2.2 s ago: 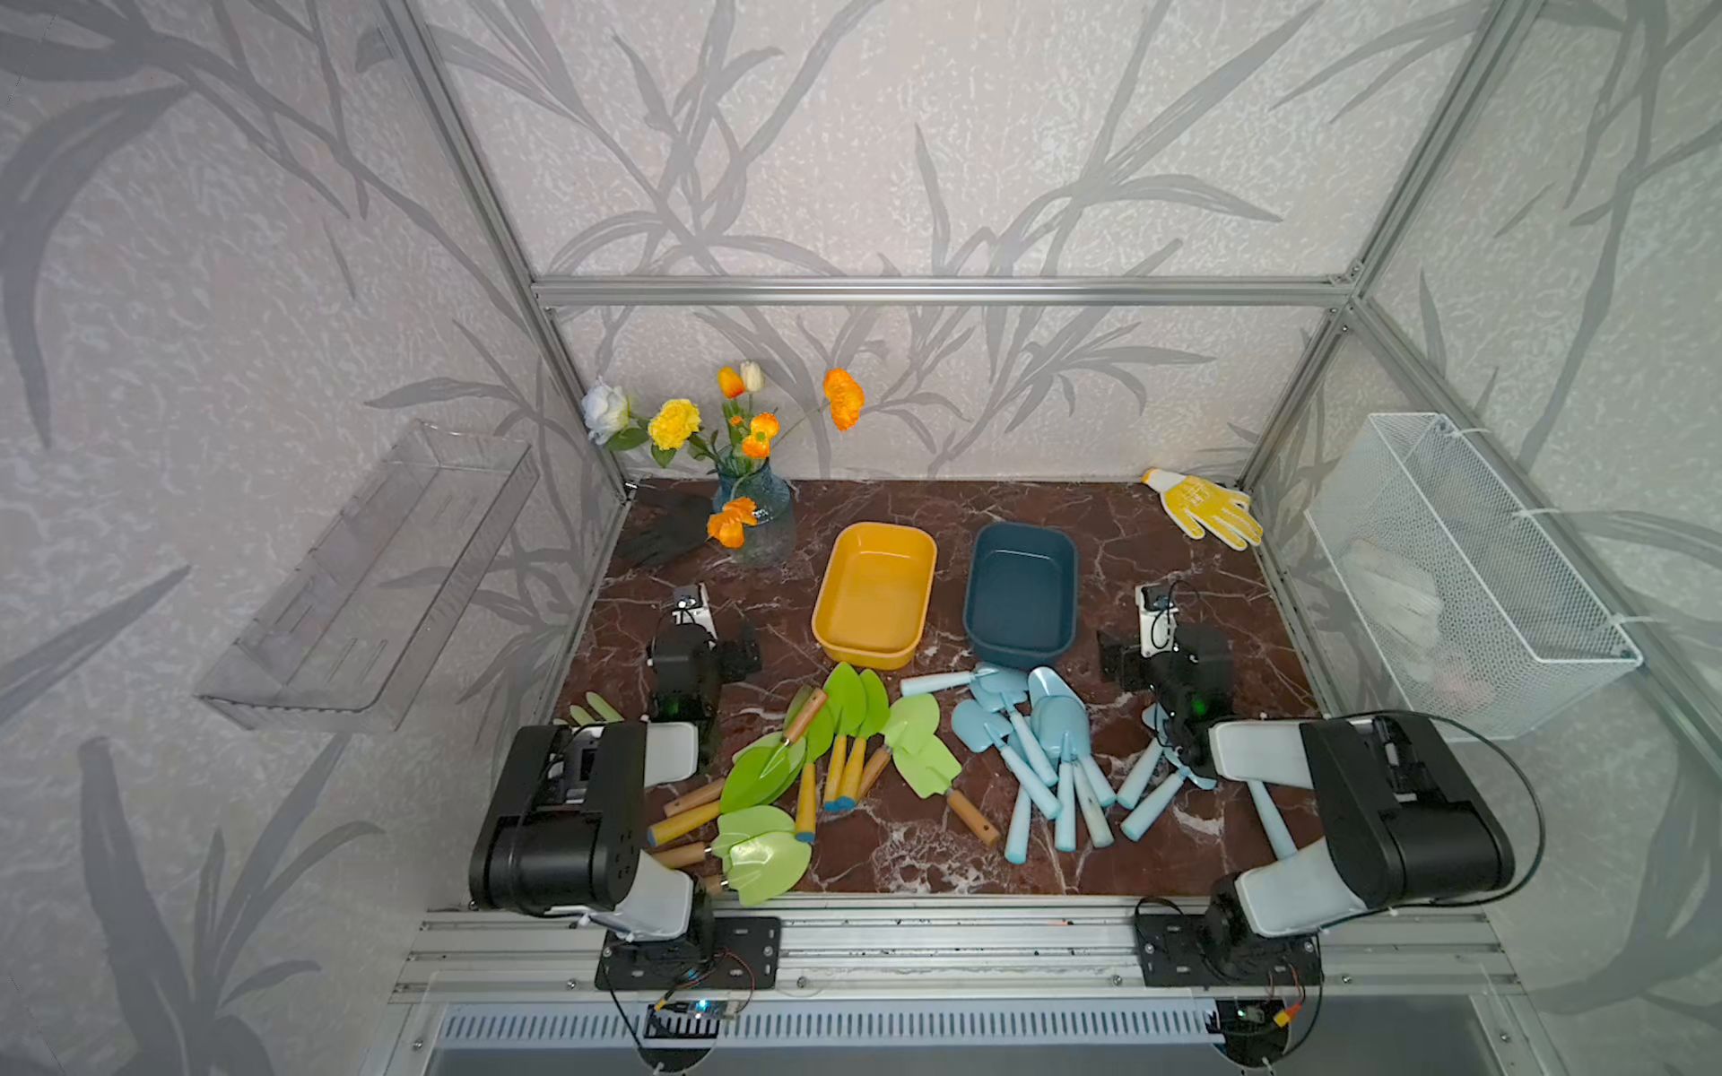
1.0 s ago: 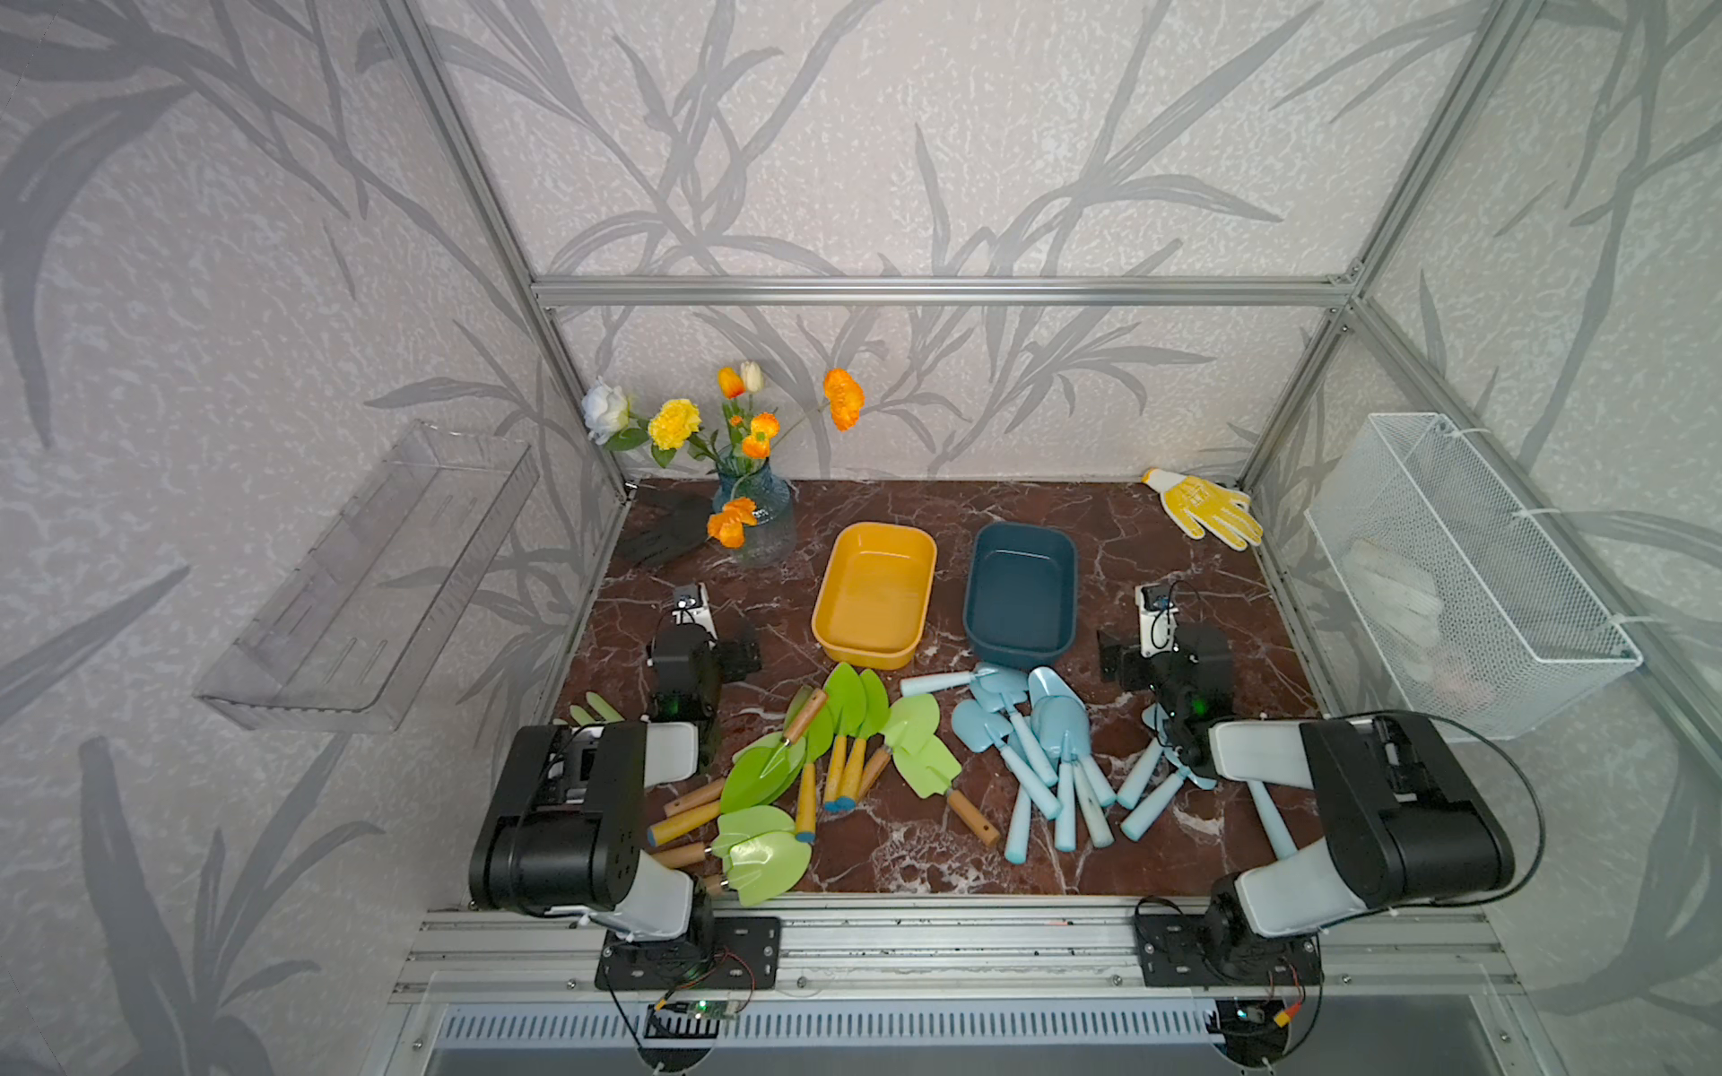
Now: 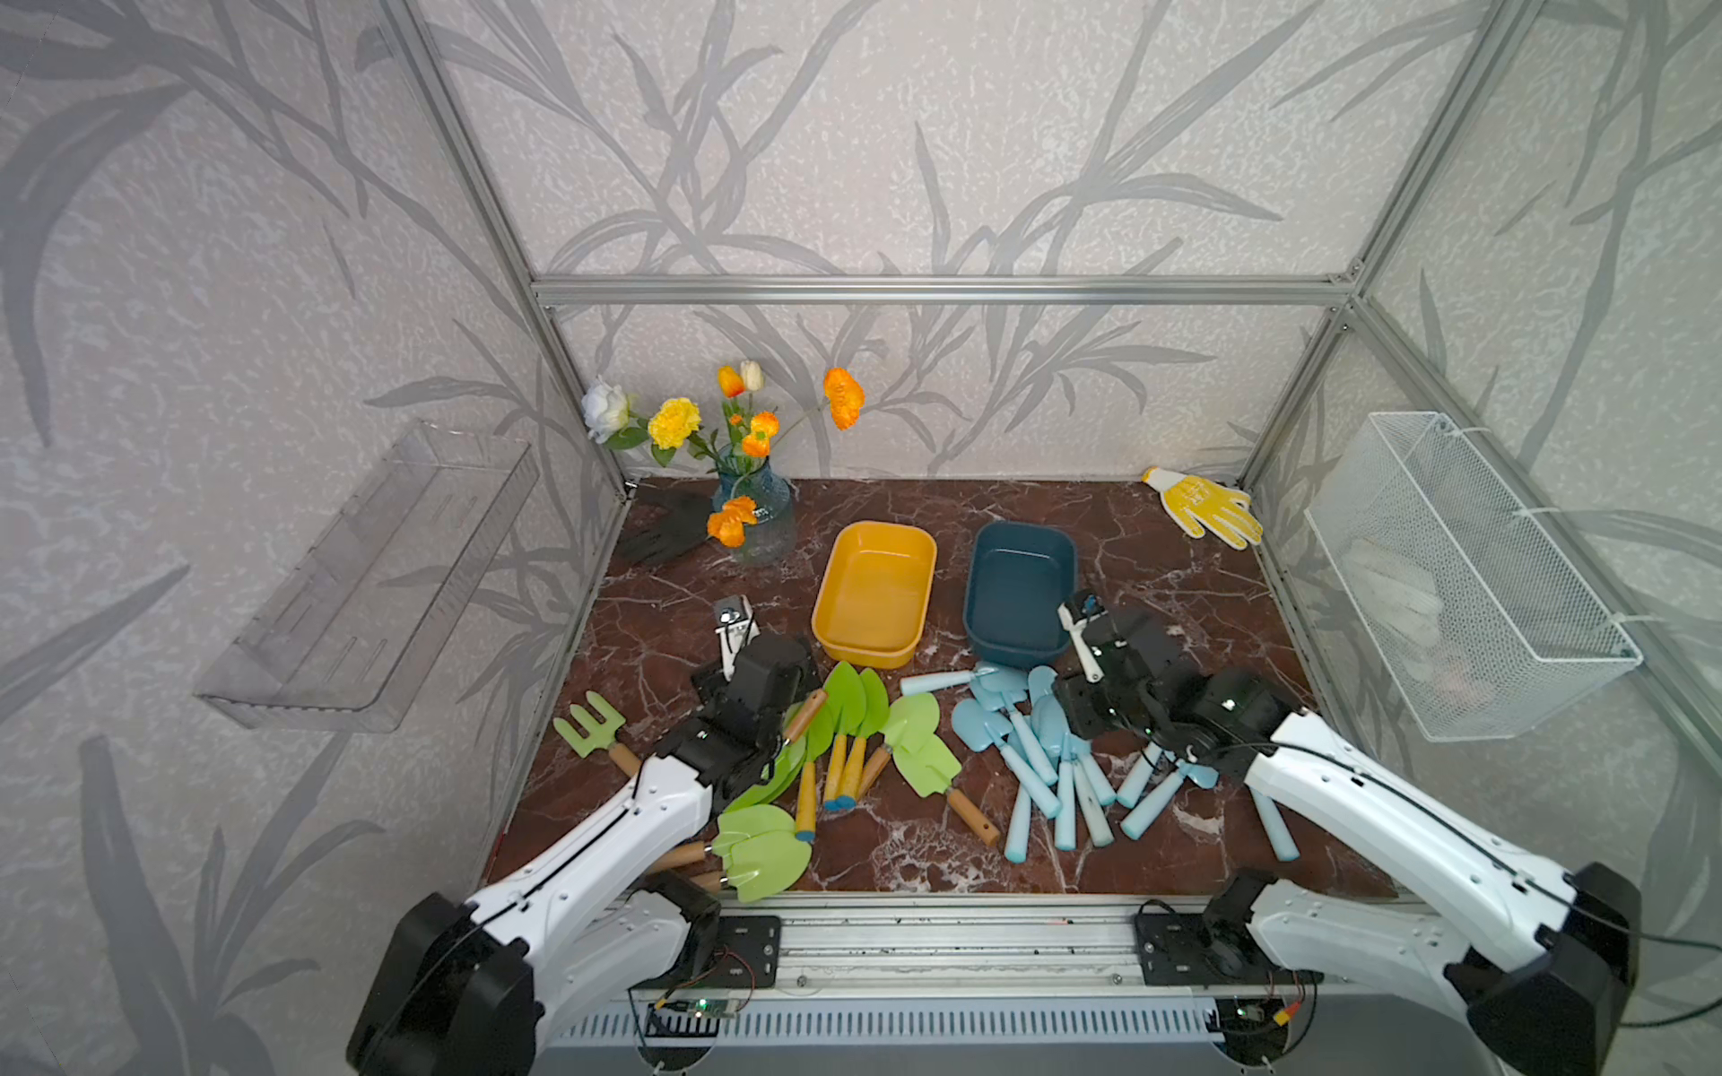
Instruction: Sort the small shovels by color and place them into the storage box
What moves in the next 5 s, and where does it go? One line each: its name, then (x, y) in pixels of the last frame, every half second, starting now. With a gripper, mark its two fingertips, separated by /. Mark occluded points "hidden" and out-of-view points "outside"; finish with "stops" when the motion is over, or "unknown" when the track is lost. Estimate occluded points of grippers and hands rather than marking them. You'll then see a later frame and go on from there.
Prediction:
light blue shovel: (1006, 753) (1006, 753) (1005, 757) (997, 764) (1002, 725) (1039, 610) (1025, 586) (1020, 586) (1027, 589) stops
robot's left gripper: (726, 660)/(795, 639) (786, 618)/(854, 606) (782, 627)/(849, 612) (778, 629)/(845, 613) (780, 629)/(848, 614) (789, 632)/(857, 620) (812, 646)/(879, 646) (825, 651)/(892, 657) (835, 653)/(901, 662) (836, 657)/(903, 666) (877, 651)/(941, 671)
robot's right gripper: (1054, 691)/(1089, 679) (1019, 785)/(1046, 767) (1008, 791)/(1033, 773) (999, 789)/(1018, 775) (1005, 789)/(1017, 780) (1037, 638)/(1051, 637) (1017, 600)/(1030, 603) (1014, 601)/(1026, 604) (1023, 597)/(1035, 601) (1024, 607)/(1052, 615) (1047, 563)/(1081, 571)

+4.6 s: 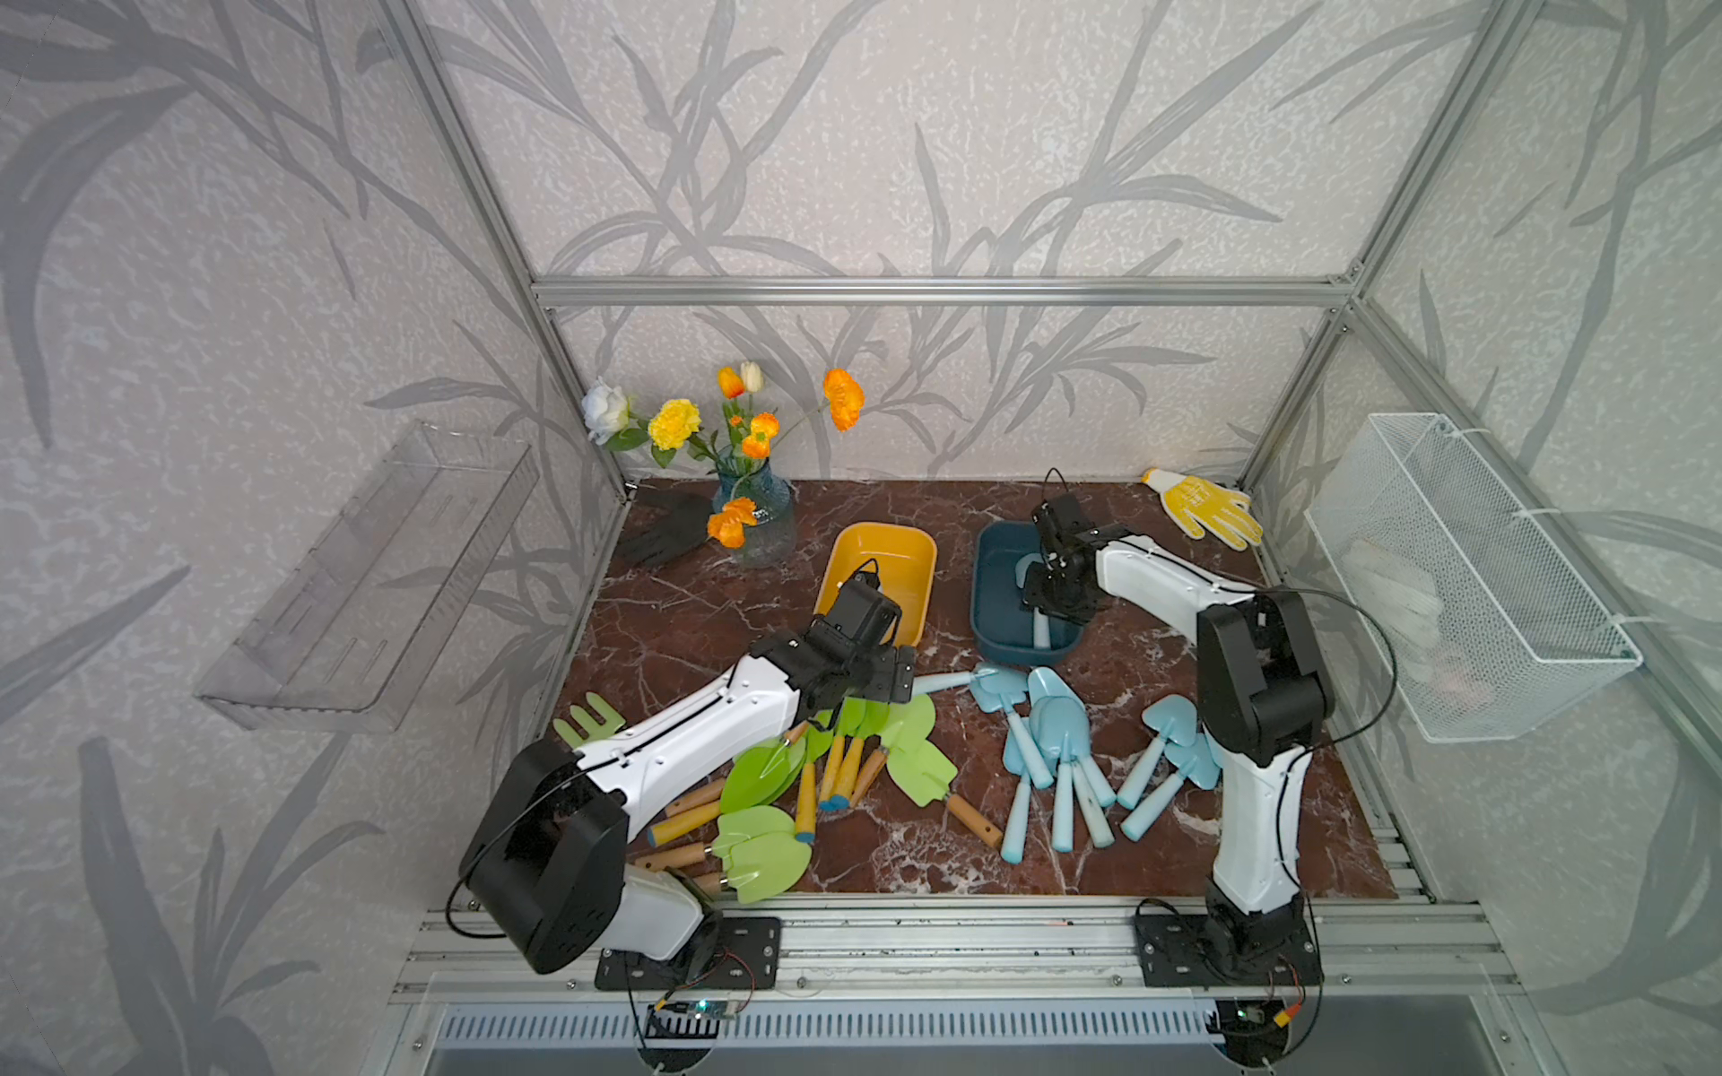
green shovel with yellow handle: (813, 764) (813, 764) (813, 764) (813, 764) (813, 764) (813, 764) (813, 764) (813, 764) (813, 764) (809, 764) (805, 705)
robot's left gripper: (839, 658)/(905, 668) (900, 648)/(960, 674) (932, 663)/(984, 698) (927, 672)/(971, 705) (940, 688)/(982, 718) (958, 711)/(1005, 739) (849, 699)/(912, 721) (769, 777)/(829, 777) (784, 803)/(816, 799) (789, 804)/(810, 801) (786, 757)/(799, 754)
robot's right gripper: (1027, 602)/(1059, 611) (1055, 576)/(1091, 583) (1073, 619)/(1109, 625) (1077, 628)/(1111, 634) (1077, 634)/(1111, 640) (1077, 640)/(1111, 646) (1063, 648)/(1096, 652) (1034, 652)/(1063, 652) stops

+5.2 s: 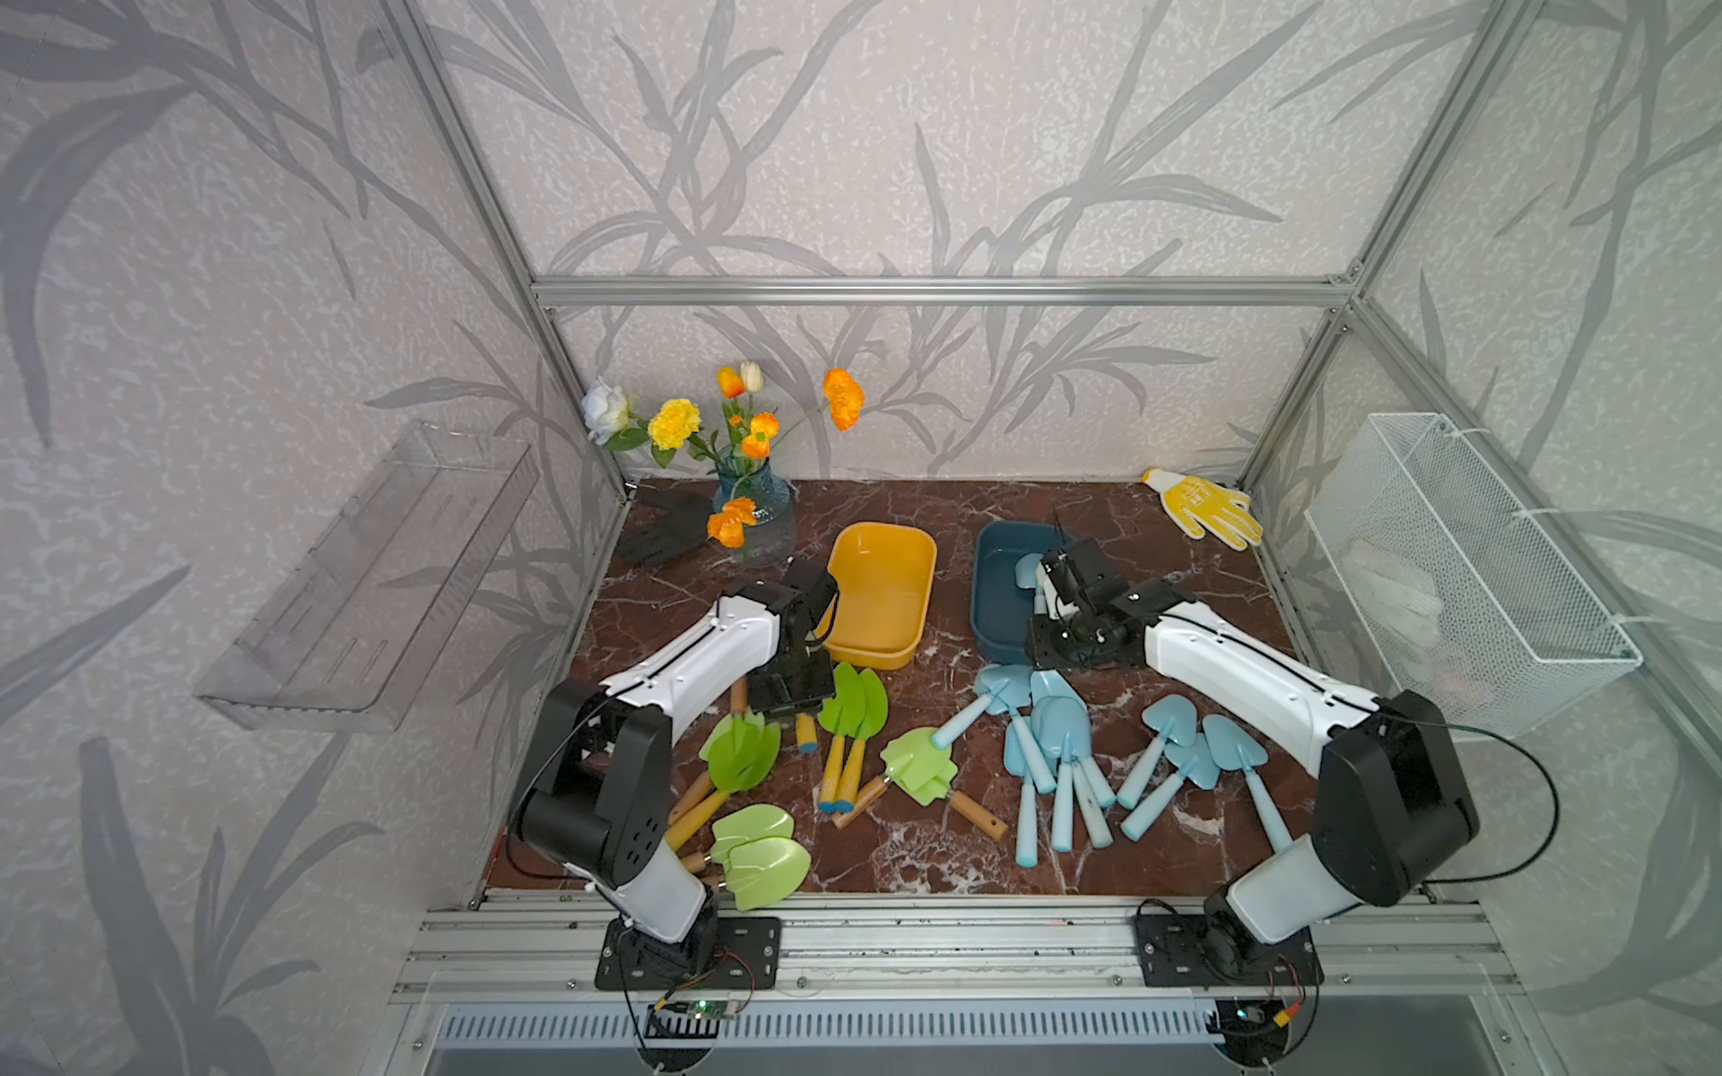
light blue shovel: (1063, 767) (1063, 767) (1063, 767) (1063, 767) (1063, 767) (1064, 767) (1065, 769) (1076, 749) (1074, 667) (1030, 571) (1013, 576)
green shovel with yellow handle: (805, 675) (858, 581) (883, 573) (900, 588) stops
robot's left gripper: (797, 715)/(810, 712) (852, 615)/(864, 614) (883, 601)/(894, 600) (915, 627)/(925, 625) (900, 612)/(934, 607) (860, 627)/(903, 619) (858, 631)/(901, 622) (858, 631)/(902, 622) (859, 631)/(902, 621) (849, 656)/(894, 647) (831, 658)/(879, 651)
robot's right gripper: (1027, 649)/(1054, 648) (1035, 646)/(1062, 645) (1058, 647)/(1087, 646) (1073, 657)/(1102, 656) (1069, 678)/(1107, 677) (1050, 769)/(1085, 765) (1052, 818)/(1080, 815) (1066, 814)/(1082, 813) (1084, 714)/(1101, 715) (1014, 603)/(1029, 604) (1008, 613)/(1021, 616)

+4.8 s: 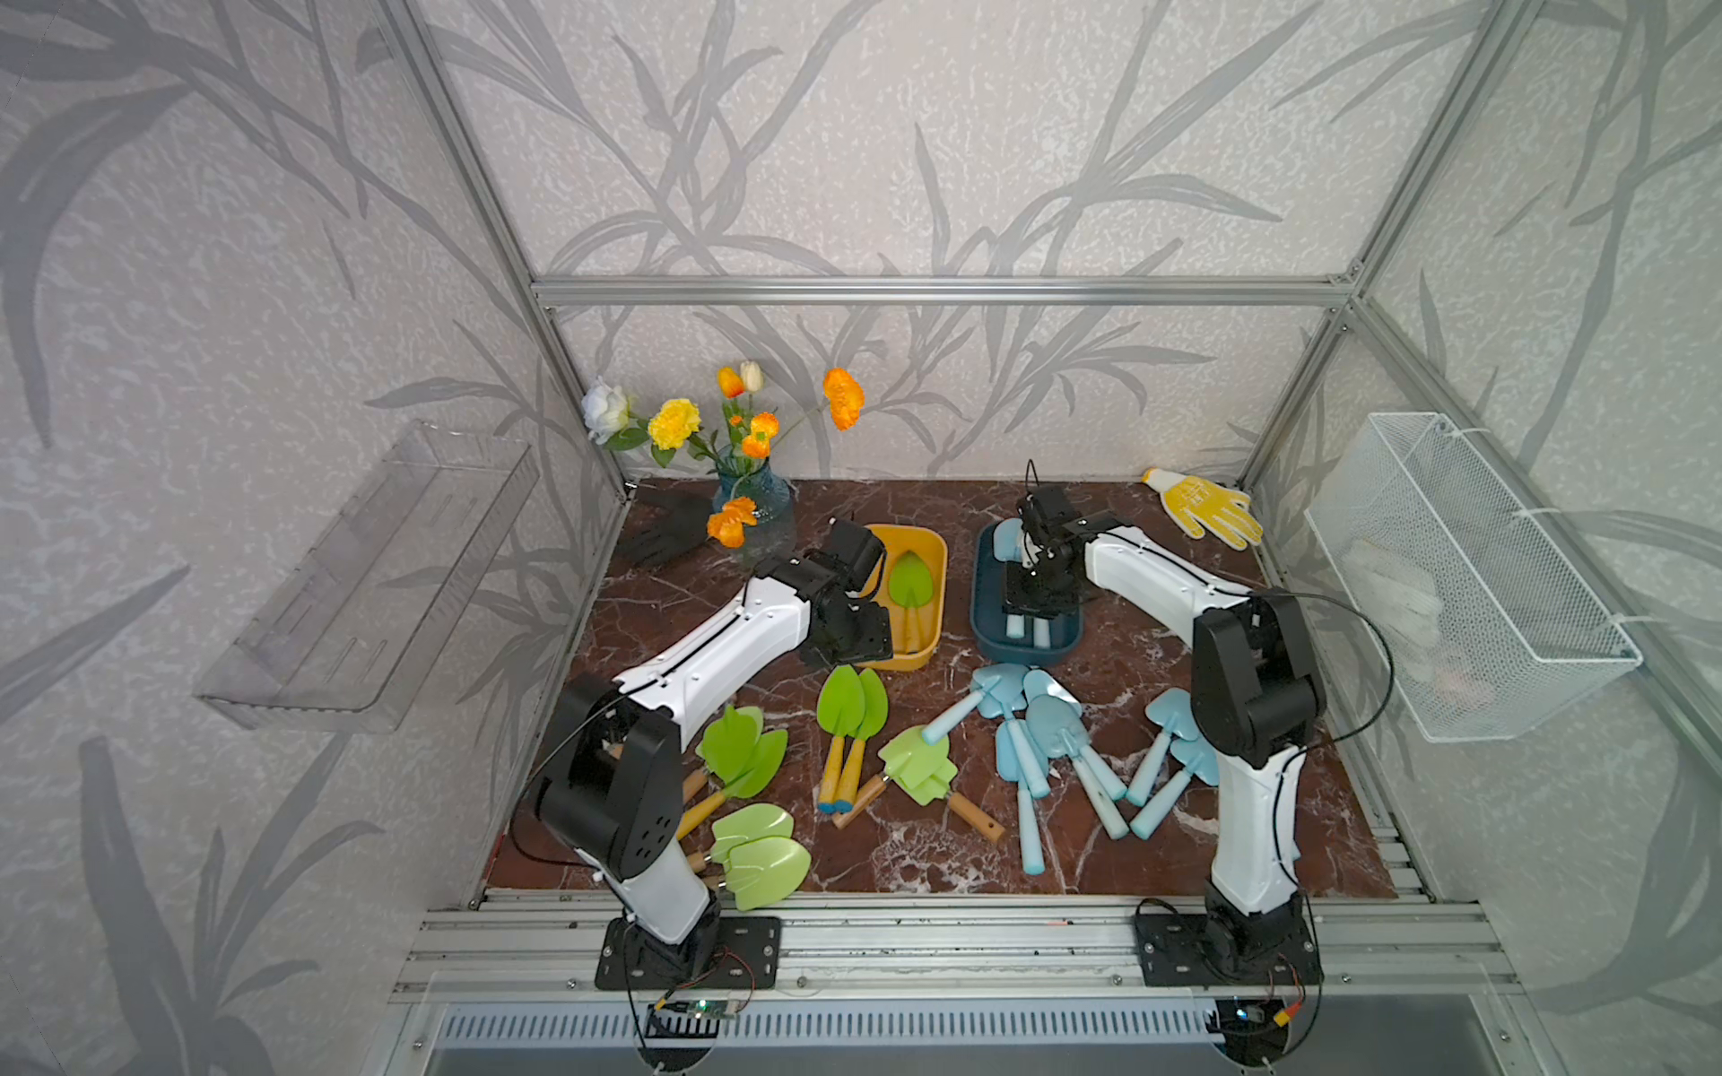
green shovel with yellow handle: (839, 732) (839, 732) (839, 732) (839, 732) (839, 732) (829, 735) (827, 666) (849, 595) (884, 586) stops
robot's left gripper: (834, 656)/(883, 649) (827, 659)/(878, 653) (823, 664)/(876, 658) (792, 706)/(849, 700) (798, 752)/(849, 745) (807, 770)/(840, 767) (798, 764)/(810, 763) (844, 615)/(856, 615) (887, 609)/(897, 609) (884, 619)/(911, 618) (868, 616)/(904, 608)
robot's right gripper: (1005, 608)/(1018, 611) (1012, 615)/(1026, 618) (1014, 616)/(1035, 621) (1035, 585)/(1060, 591) (1033, 624)/(1057, 627) (1034, 636)/(1059, 639) (1030, 636)/(1054, 639) (1040, 633)/(1064, 635) (1075, 659)/(1101, 662) (1084, 668)/(1110, 671) (1073, 723)/(1103, 724)

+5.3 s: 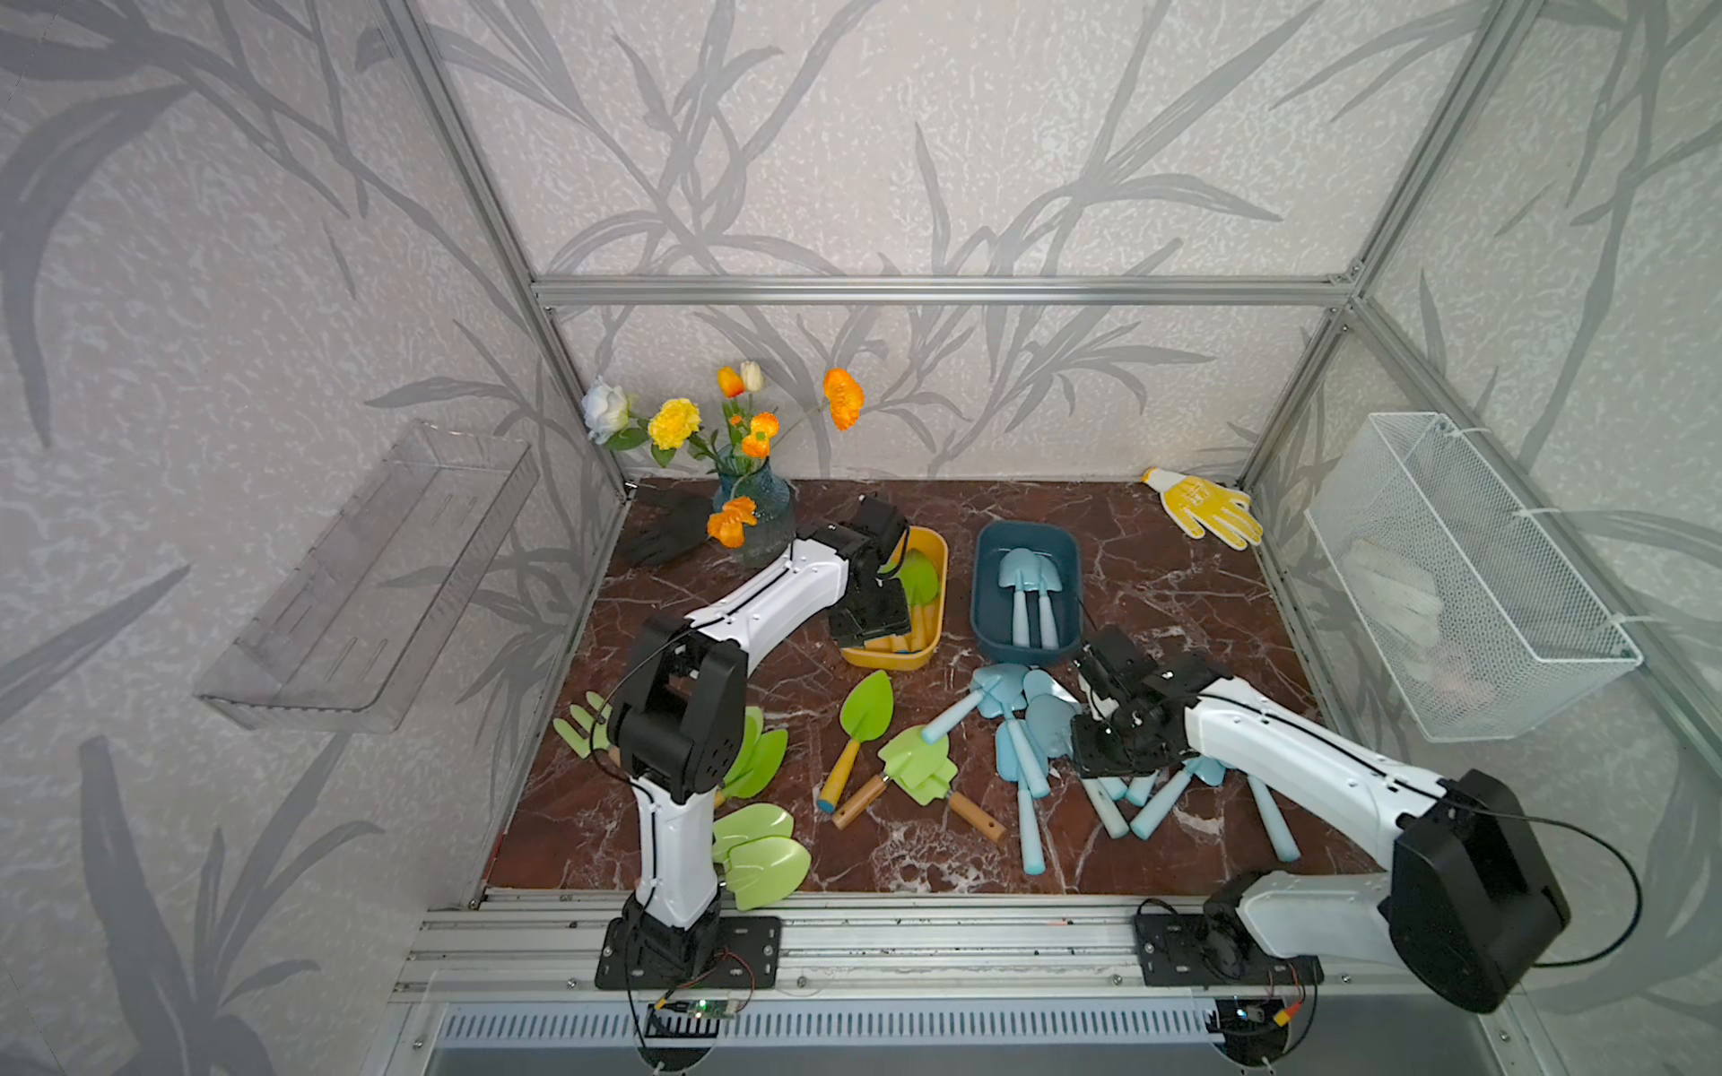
light blue shovel: (1079, 761) (1076, 764) (1078, 721) (1061, 643) (1028, 570) (1029, 584) stops
green shovel with yellow handle: (856, 737) (856, 737) (856, 737) (856, 737) (856, 737) (856, 737) (856, 737) (851, 739) (828, 739) (841, 640) (864, 592)
robot's left gripper: (867, 639)/(902, 630) (873, 638)/(908, 629) (868, 645)/(904, 636) (857, 642)/(895, 635) (825, 672)/(867, 669) (810, 698)/(853, 696) (802, 728)/(848, 728) (817, 775)/(854, 776) (818, 791)/(831, 791) (819, 676)/(833, 675) (866, 619)/(877, 619)
robot's right gripper: (1076, 766)/(1107, 766) (1075, 802)/(1100, 802) (1082, 783)/(1098, 784) (1066, 630)/(1081, 632) (1023, 601)/(1036, 603) (1025, 615)/(1043, 617) (1035, 609)/(1059, 612) (1049, 623)/(1073, 626) (1054, 625)/(1078, 629) (1055, 626)/(1079, 629) (1080, 646)/(1106, 649)

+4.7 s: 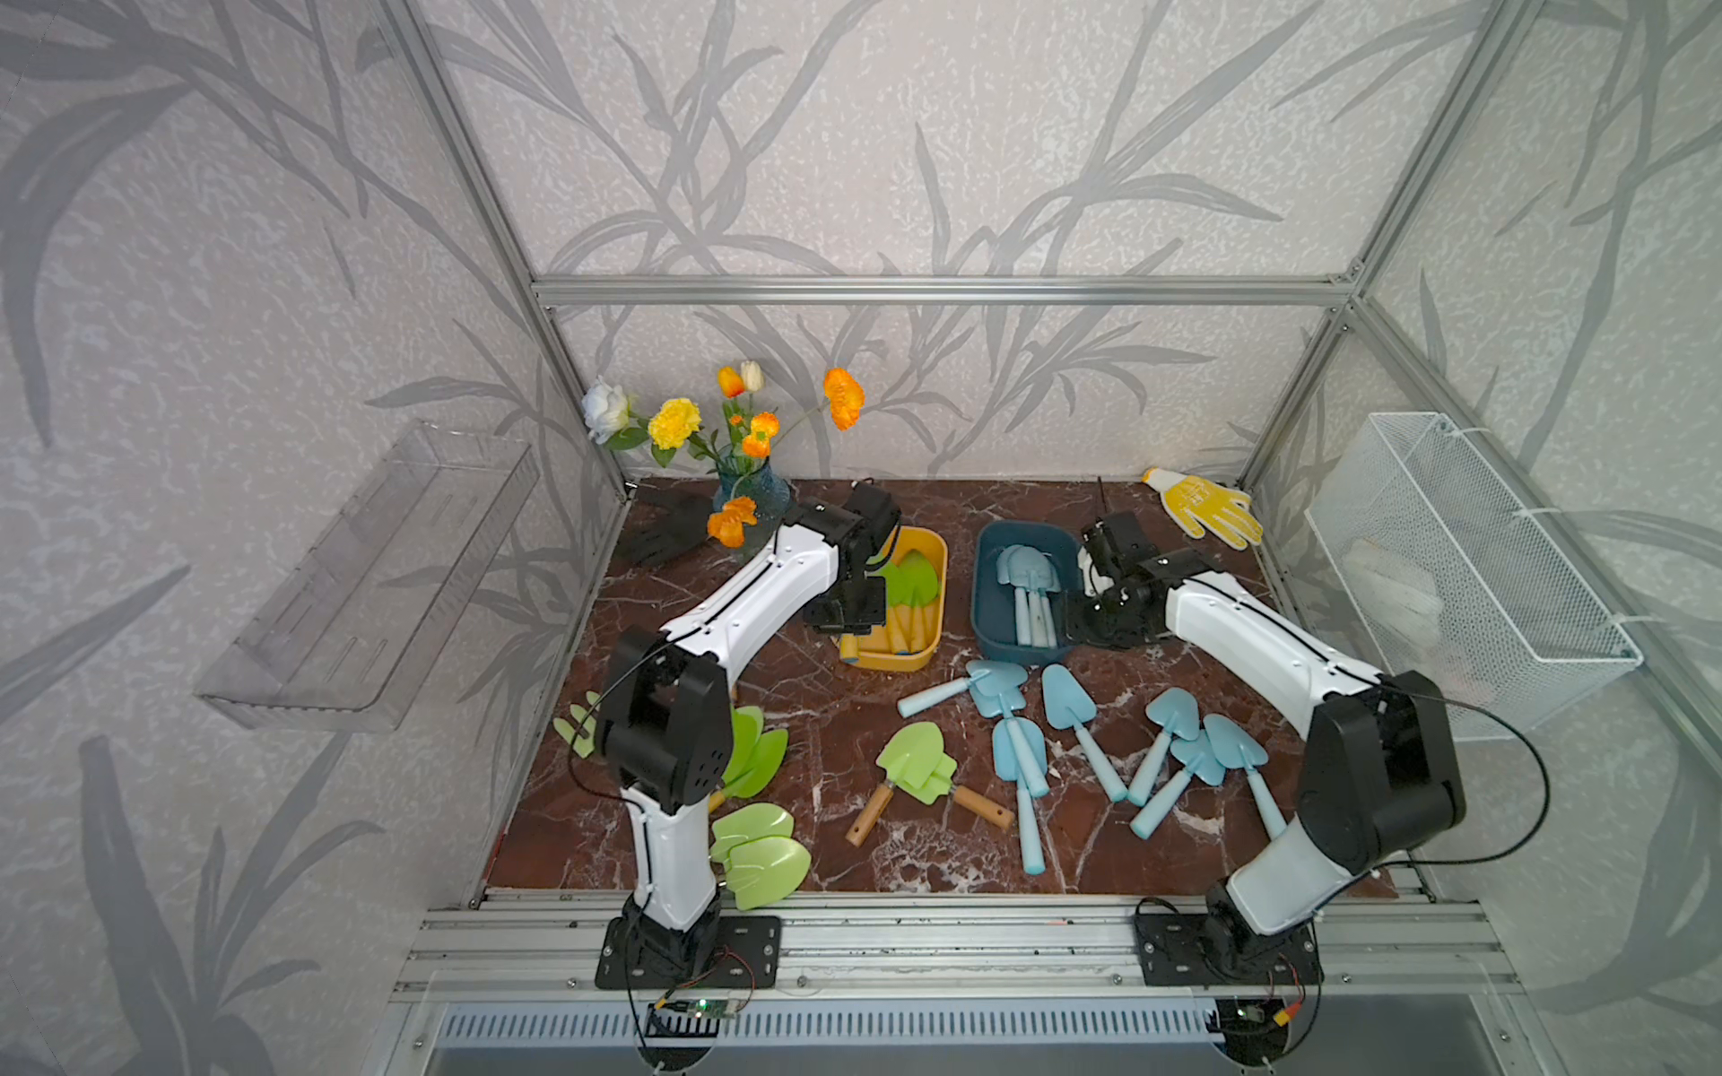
light blue shovel: (1014, 726) (1014, 726) (1014, 726) (1014, 726) (1010, 728) (1017, 732) (1067, 736) (1059, 620) (1018, 583) stops
robot's left gripper: (844, 631)/(857, 631) (867, 621)/(878, 621) (862, 628)/(887, 629) (862, 608)/(891, 605) (858, 633)/(888, 628) (852, 642)/(882, 637) (855, 638)/(886, 633) (854, 651)/(885, 646) (828, 681)/(860, 678) (823, 680)/(858, 677) (806, 682)/(846, 679)
robot's right gripper: (1062, 633)/(1086, 636) (1087, 657)/(1114, 660) (1096, 673)/(1122, 676) (1071, 712)/(1099, 712) (1014, 765)/(1041, 758) (1020, 772)/(1034, 768) (1078, 788)/(1095, 787) (1068, 663)/(1084, 664) (1005, 614)/(1019, 615) (1006, 620)/(1020, 622) (1015, 626)/(1038, 630)

